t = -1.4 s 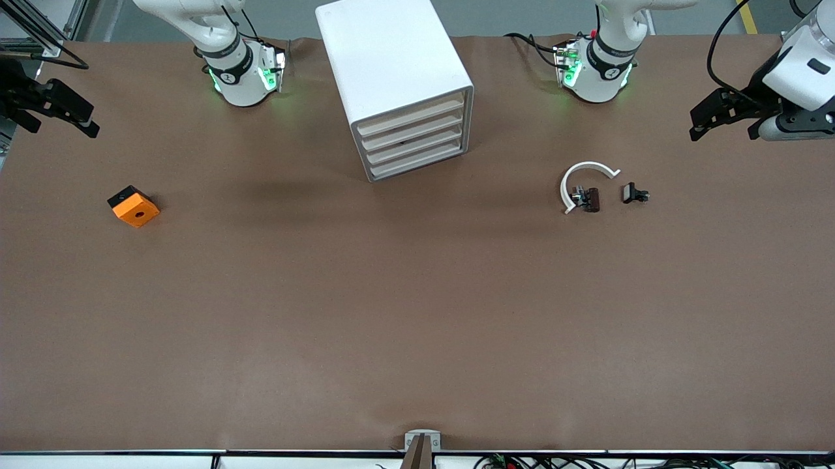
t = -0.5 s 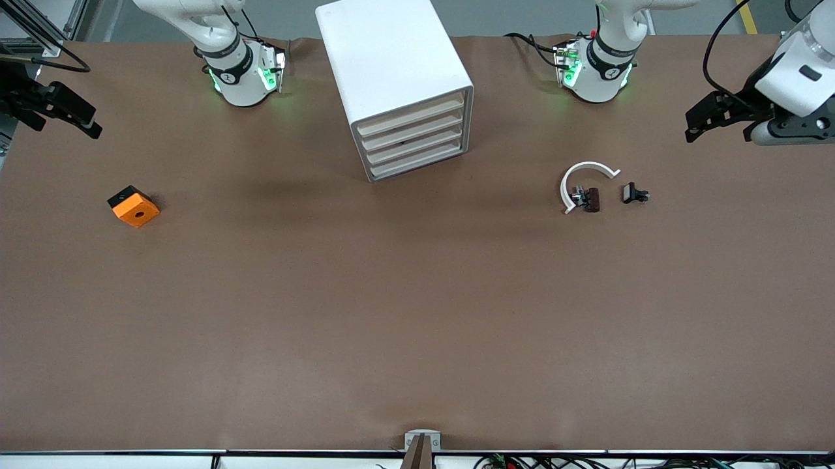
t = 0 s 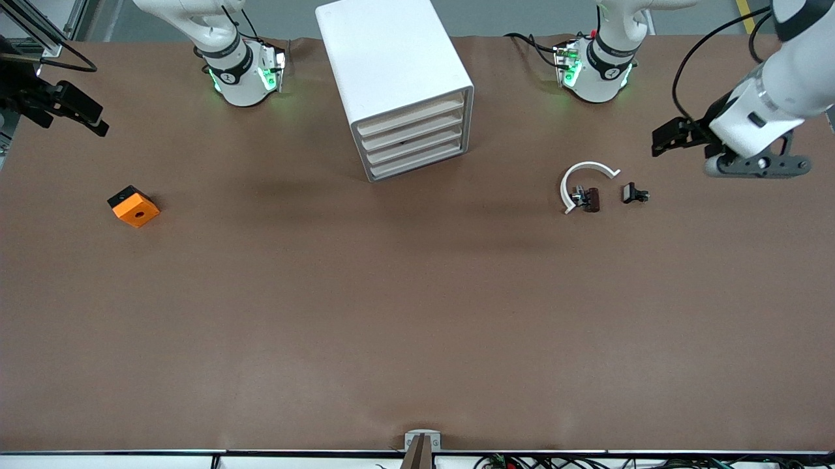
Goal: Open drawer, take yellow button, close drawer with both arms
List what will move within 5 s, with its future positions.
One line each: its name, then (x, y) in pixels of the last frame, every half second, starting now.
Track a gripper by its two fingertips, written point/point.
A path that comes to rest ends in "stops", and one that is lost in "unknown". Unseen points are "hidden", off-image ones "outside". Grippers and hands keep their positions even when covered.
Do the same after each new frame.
robot's left gripper: (657, 150)/(706, 150) (599, 185)/(642, 187) (535, 211)/(574, 204) (486, 218)/(517, 194) (462, 202)/(485, 170) (451, 184)/(467, 149) (450, 164)/(461, 130) (453, 142)/(460, 114) (455, 128)/(460, 105) (450, 119)/(453, 101) (445, 108)/(447, 97)

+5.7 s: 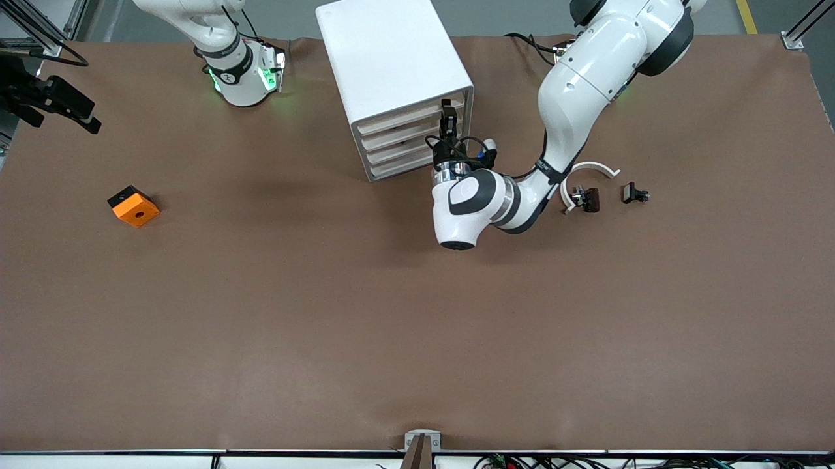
white top drawer: (394, 63) (394, 63) (394, 64) (398, 76) (403, 93) (408, 109) (412, 122) stops
yellow button with black body: hidden hidden hidden hidden (407, 121) (413, 135) (420, 147) (421, 151) stops
robot's left gripper: (444, 100)/(444, 96) (444, 103)/(445, 99) (445, 105)/(445, 101) (445, 109)/(446, 105) (450, 129)/(451, 125) (455, 146)/(456, 142) (463, 158)/(463, 154) (463, 168)/(464, 160) (463, 183)/(469, 156) (476, 196)/(493, 163) (488, 218)/(513, 187)
robot's right gripper: (43, 123)/(96, 129) (37, 121)/(91, 128) (42, 135)/(95, 141) (48, 144)/(100, 150) (42, 142)/(95, 147) (24, 142)/(79, 146) (50, 146)/(100, 150) (133, 138)/(176, 153) (234, 138)/(272, 162) (338, 150)/(368, 178) (381, 158)/(409, 186)

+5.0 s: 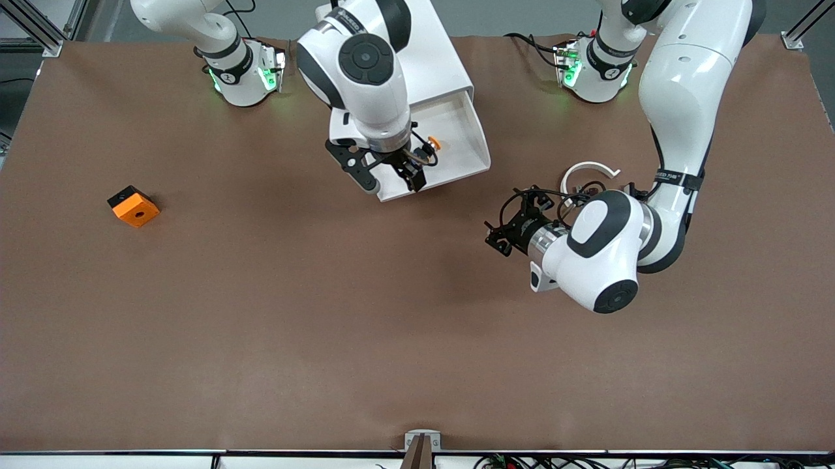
white top drawer: (415, 128) (415, 128) (415, 128) (415, 128) (415, 128) (415, 128) (415, 128) (415, 128) (415, 128) (414, 124) (409, 111)
yellow button with black body: (421, 154) (421, 154) (421, 154) (423, 154) (422, 159) (373, 172) (282, 192) (217, 225) (188, 245) (176, 250) (173, 255)
robot's left gripper: (488, 220)/(514, 189) (501, 227)/(536, 207) (521, 237)/(562, 226) (533, 230)/(579, 224) (604, 226)/(652, 224) (631, 201)/(681, 202) (612, 195)/(661, 196) (498, 210)/(538, 206) (446, 200)/(483, 188) (430, 193)/(466, 180) (418, 177)/(452, 163)
robot's right gripper: (383, 158)/(411, 186) (401, 148)/(430, 173) (402, 149)/(431, 174) (407, 156)/(426, 170) (410, 158)/(423, 168) (362, 173)/(379, 182) (255, 206)/(274, 211) (204, 242)/(224, 243) (178, 260)/(195, 259) (168, 259)/(183, 259) (159, 266)/(174, 267)

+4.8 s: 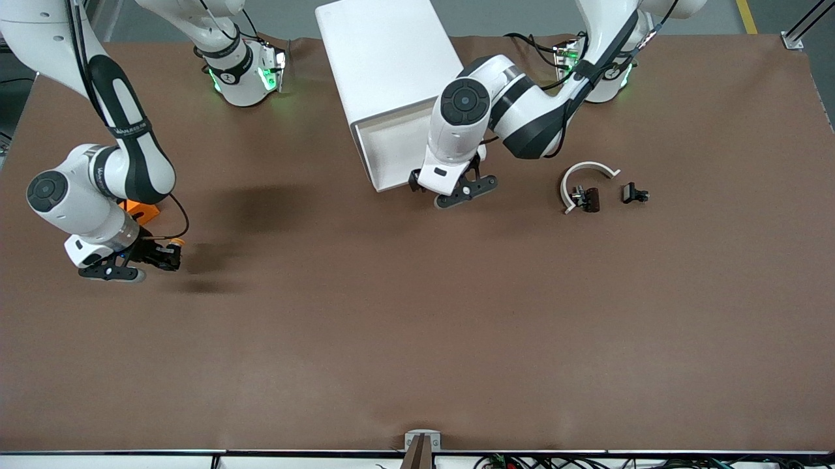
white top drawer: (412, 120) (403, 94) (397, 75) (396, 70) stops
robot's left gripper: (423, 186)/(458, 172) (408, 161)/(441, 145) (395, 147)/(428, 129) (390, 144)/(421, 126) (389, 145)/(419, 125) (412, 189)/(441, 165) (497, 233)/(530, 210) (591, 199)/(635, 192) (664, 148)/(713, 148) (674, 137)/(724, 137) (687, 131)/(741, 135)
robot's right gripper: (159, 264)/(174, 265) (165, 266)/(180, 267) (170, 264)/(184, 265) (152, 262)/(182, 265) (131, 254)/(167, 255) (107, 239)/(148, 240) (91, 222)/(136, 224) (61, 195)/(110, 197) (36, 181)/(88, 184) (33, 174)/(85, 177) (16, 153)/(69, 157)

